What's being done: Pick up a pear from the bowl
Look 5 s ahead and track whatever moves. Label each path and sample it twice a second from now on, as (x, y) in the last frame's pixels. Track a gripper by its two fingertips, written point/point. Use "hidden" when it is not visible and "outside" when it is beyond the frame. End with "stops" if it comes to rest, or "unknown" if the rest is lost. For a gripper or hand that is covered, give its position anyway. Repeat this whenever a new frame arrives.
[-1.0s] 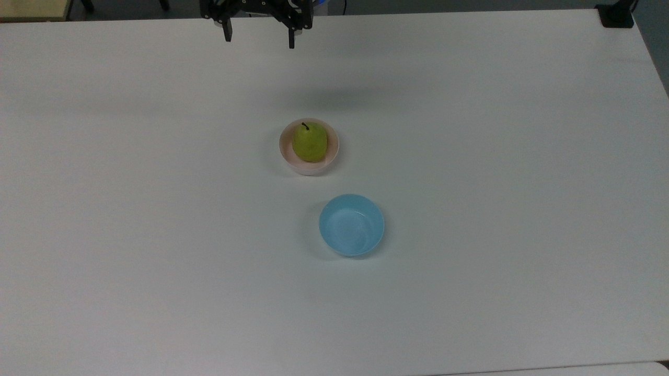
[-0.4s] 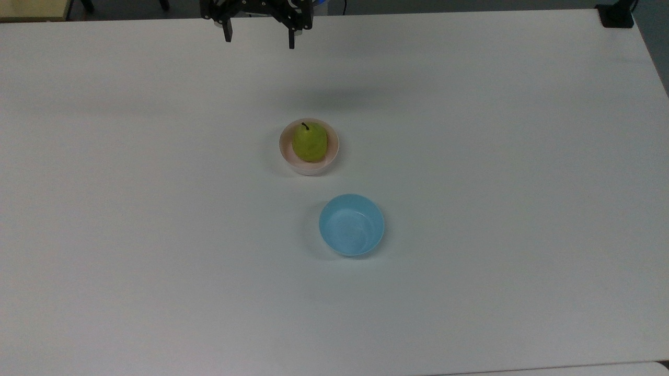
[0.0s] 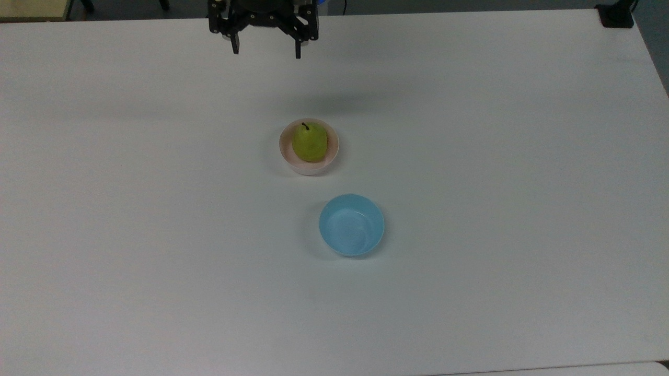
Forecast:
green pear: (309, 142) (309, 142) (309, 142) (309, 142) (310, 142) (310, 140) (308, 117) (281, 101) (216, 108) (188, 142) (186, 153)
gripper: (240, 51)/(295, 54) (269, 92)/(320, 87) (292, 126)/(335, 118) (295, 145)/(332, 138) (297, 151)/(326, 145) (298, 150)/(327, 145) (296, 128)/(326, 125) (267, 101)/(301, 99) (199, 111)/(233, 109) (173, 150)/(205, 150) (170, 159)/(202, 159)

